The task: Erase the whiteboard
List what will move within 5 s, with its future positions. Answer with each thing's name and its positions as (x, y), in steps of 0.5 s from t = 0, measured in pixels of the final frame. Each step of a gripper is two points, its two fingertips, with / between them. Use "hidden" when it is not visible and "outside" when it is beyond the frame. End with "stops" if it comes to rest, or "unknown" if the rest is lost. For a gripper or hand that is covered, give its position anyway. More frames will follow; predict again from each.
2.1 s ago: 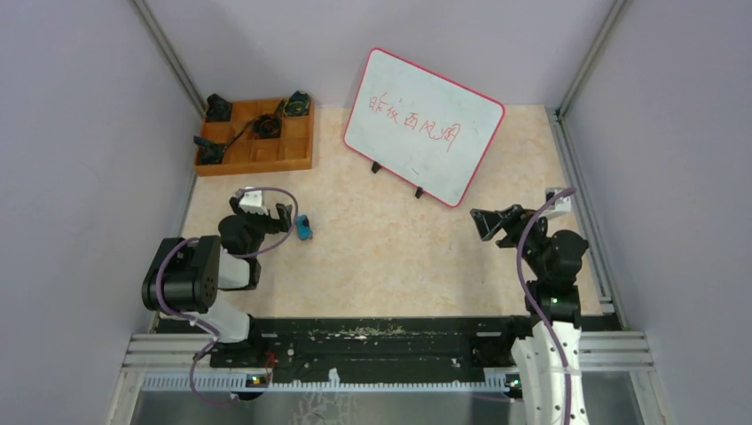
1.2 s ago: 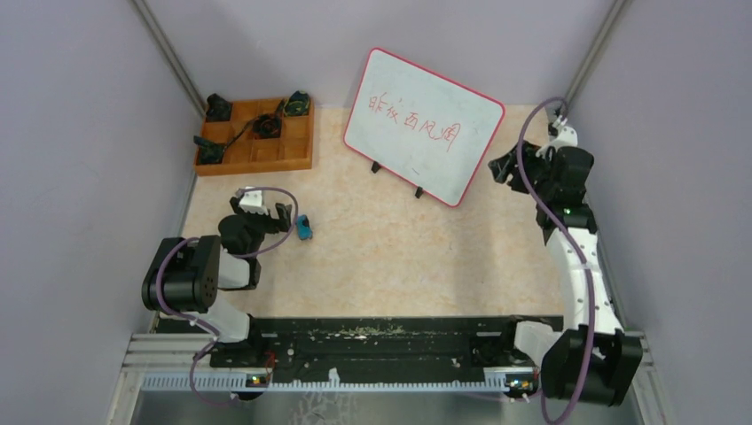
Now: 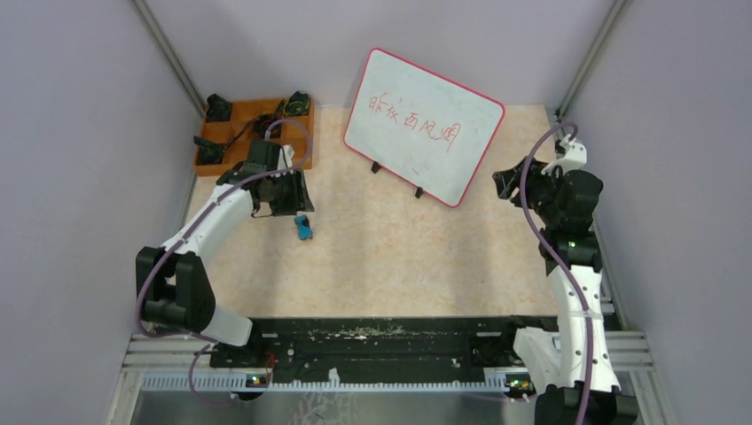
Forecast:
blue eraser: (303, 227) (303, 227) (304, 227) (303, 227) (301, 227) (298, 229) (298, 229) (298, 229) (298, 229) (298, 229) (303, 210)
robot's left gripper: (295, 212)/(311, 208) (291, 222)/(305, 217) (295, 232)/(308, 227) (301, 231)/(310, 228) (293, 228)/(308, 224) (293, 227)/(307, 223) (290, 226)/(303, 222) (290, 227)/(302, 223) (292, 229)/(303, 226) (293, 228)/(304, 225) (300, 223)/(304, 222)

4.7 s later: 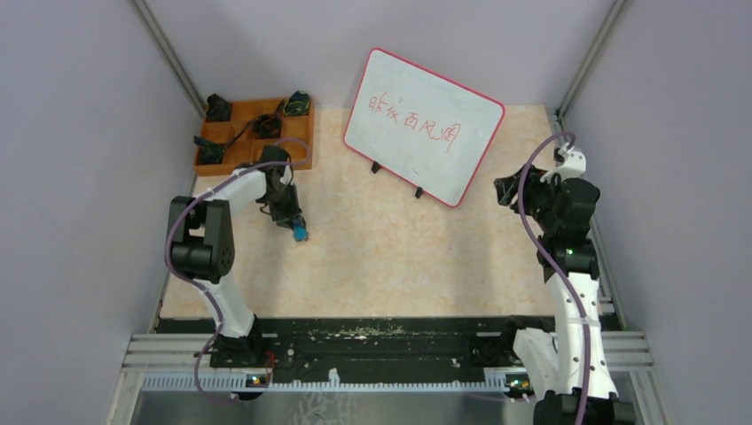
blue eraser: (298, 229) (305, 201) (311, 165) (324, 123) (342, 109) (351, 110) (356, 108) (360, 106) (365, 104) stops
robot's left gripper: (296, 228)/(302, 226) (306, 214)/(310, 213) (310, 159)/(313, 159) (323, 113)/(326, 114) (340, 107)/(343, 108) (351, 105)/(354, 106) (355, 106)/(358, 107) (360, 102)/(363, 104) (364, 96)/(366, 98) (368, 104)/(371, 106) (369, 101)/(371, 104)
robot's right gripper: (498, 179)/(516, 183) (497, 179)/(516, 183) (503, 137)/(521, 142) (510, 95)/(522, 100) (501, 103)/(511, 106) (493, 103)/(502, 105) (490, 111)/(496, 112) (489, 113)/(489, 113) (487, 114)/(487, 114) (491, 120)/(491, 120) (499, 115)/(499, 115)

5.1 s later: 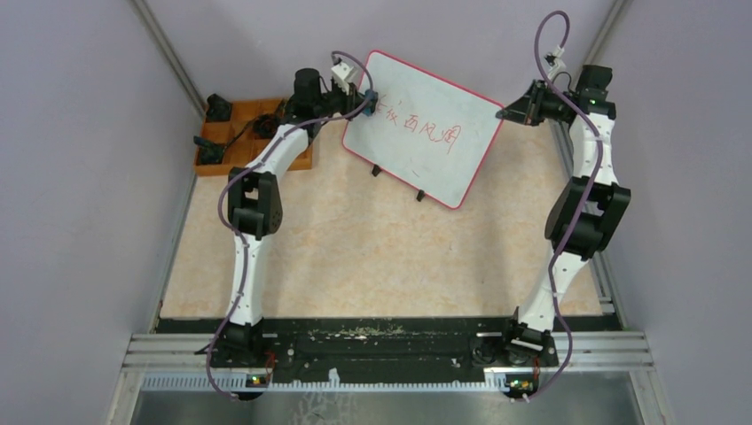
blue eraser: (369, 102) (369, 94) (374, 95) (376, 98) (399, 108) (397, 105) (360, 94) (376, 98) (358, 96) (355, 100) (372, 112)
robot's left gripper: (369, 99)/(371, 102) (368, 92)/(370, 94) (371, 92)/(374, 94) (373, 96)/(376, 98) (398, 105)/(401, 108) (395, 102)/(397, 104) (358, 90)/(360, 92) (375, 97)/(377, 99) (365, 94)/(368, 96) (357, 99)/(359, 101) (373, 110)/(375, 112)
robot's right gripper: (499, 114)/(499, 114) (498, 116)/(498, 116) (496, 117)/(496, 117) (490, 117)/(490, 117) (490, 118)/(490, 118) (487, 119)/(487, 119) stops

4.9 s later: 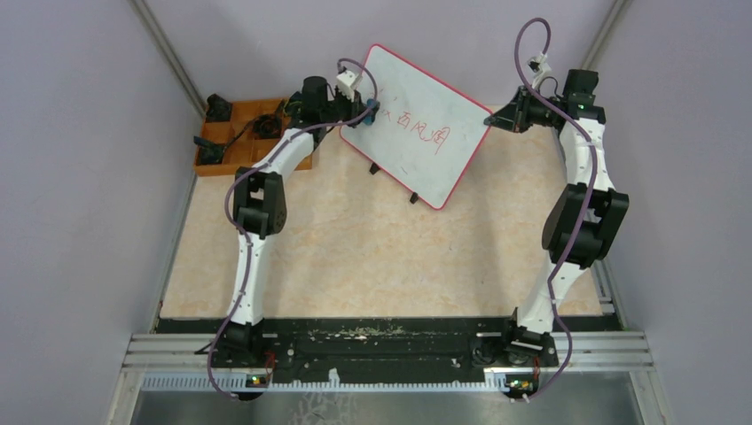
blue eraser: (370, 112) (386, 115) (377, 108) (349, 94) (360, 94) (366, 100) (367, 107) (367, 107) (367, 107) (366, 100) (365, 97)
robot's left gripper: (370, 109)/(373, 111) (396, 115)/(397, 117) (384, 108)/(386, 110) (348, 92)/(351, 93) (364, 92)/(367, 94) (364, 94)/(367, 95) (365, 104)/(367, 106) (365, 104)/(367, 106) (365, 104)/(367, 106) (364, 97)/(366, 98) (364, 95)/(366, 97)
robot's right gripper: (485, 122)/(485, 122) (484, 122)/(485, 122) (483, 122)/(483, 121) (482, 122)/(482, 122) (481, 127)/(481, 127) (480, 128)/(481, 128) (473, 138)/(477, 137) (469, 136)/(473, 135) (467, 130)/(472, 128) (464, 129)/(464, 129) (477, 132)/(478, 132)

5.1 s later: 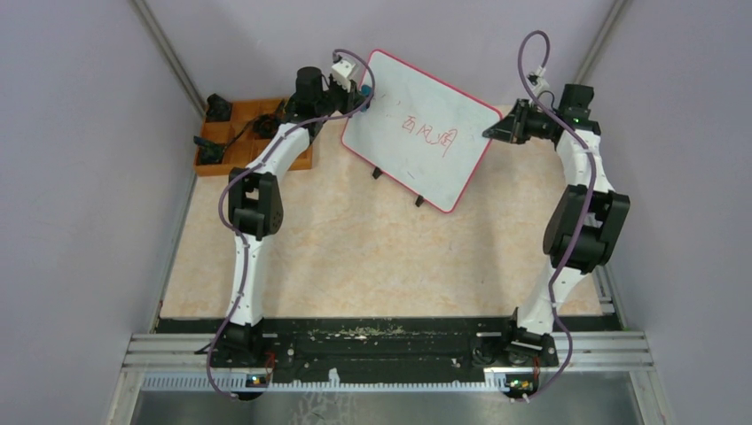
blue eraser: (365, 97) (372, 89) (379, 95) (397, 101) (405, 102) (371, 96) (371, 97) (391, 100) (386, 93) (381, 89) (392, 95)
robot's left gripper: (364, 95)/(366, 97) (371, 87)/(373, 89) (379, 93)/(381, 95) (397, 99)/(399, 101) (402, 99)/(404, 101) (370, 95)/(372, 97) (370, 96)/(373, 98) (392, 99)/(394, 100) (378, 87)/(380, 89) (381, 87)/(383, 89) (393, 94)/(395, 96)

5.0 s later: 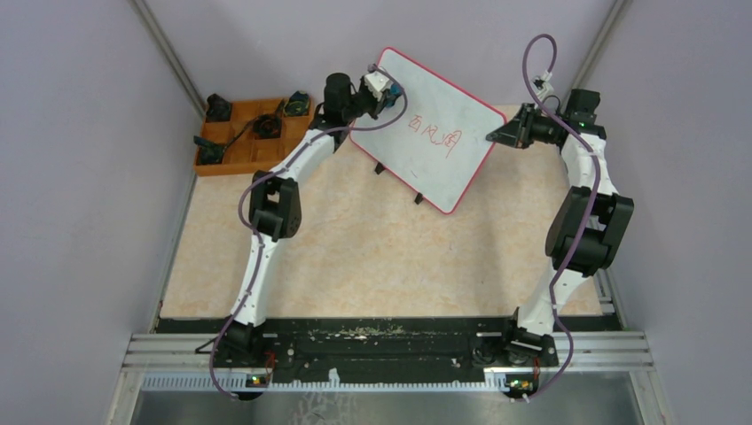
blue eraser: (392, 95) (385, 90) (381, 87) (384, 90) (387, 91) (390, 91) (385, 86) (384, 89) (396, 105) (413, 121) (429, 124)
robot's left gripper: (393, 93)/(394, 96) (382, 87)/(384, 90) (378, 86)/(381, 88) (384, 85)/(386, 87) (392, 89)/(394, 91) (393, 87)/(395, 89) (383, 77)/(385, 80) (378, 76)/(380, 78) (391, 100)/(393, 102) (415, 122)/(417, 123) (418, 115)/(420, 117)

